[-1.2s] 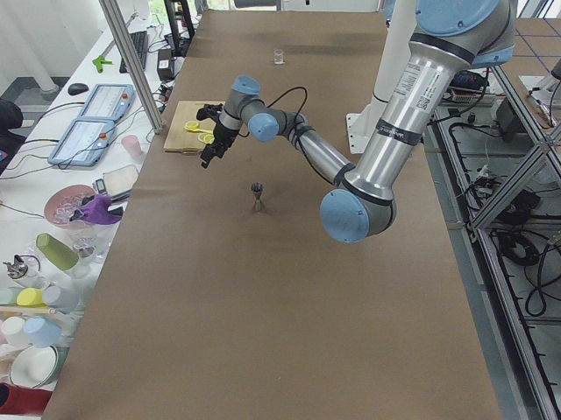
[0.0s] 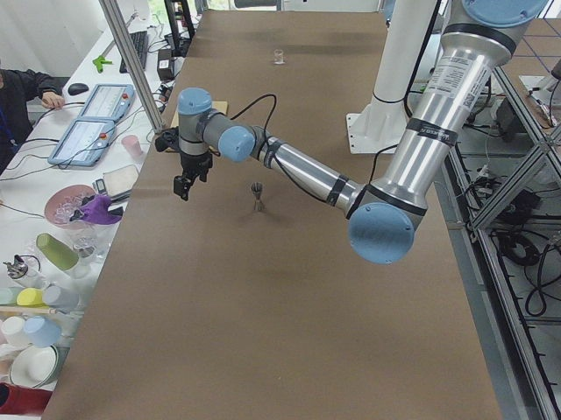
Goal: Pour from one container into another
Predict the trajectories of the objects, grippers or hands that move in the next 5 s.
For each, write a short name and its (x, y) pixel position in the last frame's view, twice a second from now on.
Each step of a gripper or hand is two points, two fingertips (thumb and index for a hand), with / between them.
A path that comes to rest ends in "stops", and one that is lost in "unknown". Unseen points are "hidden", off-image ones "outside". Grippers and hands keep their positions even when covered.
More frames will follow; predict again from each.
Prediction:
black computer mouse: (78, 88) (82, 84) hidden hidden hidden hidden hidden hidden (86, 79) stops
person's hand: (46, 107)/(55, 108) (62, 99)/(75, 96) (78, 99)/(92, 96) (93, 102)/(106, 105) (98, 104)/(111, 109) (99, 104)/(113, 110) (82, 102)/(94, 107) (61, 99)/(69, 103) (47, 97)/(54, 100) stops
robot's left gripper: (186, 202)/(203, 185) (222, 279)/(234, 251) (264, 329)/(272, 295) (276, 339)/(282, 304) (270, 326)/(272, 291) (266, 317)/(269, 283) stops

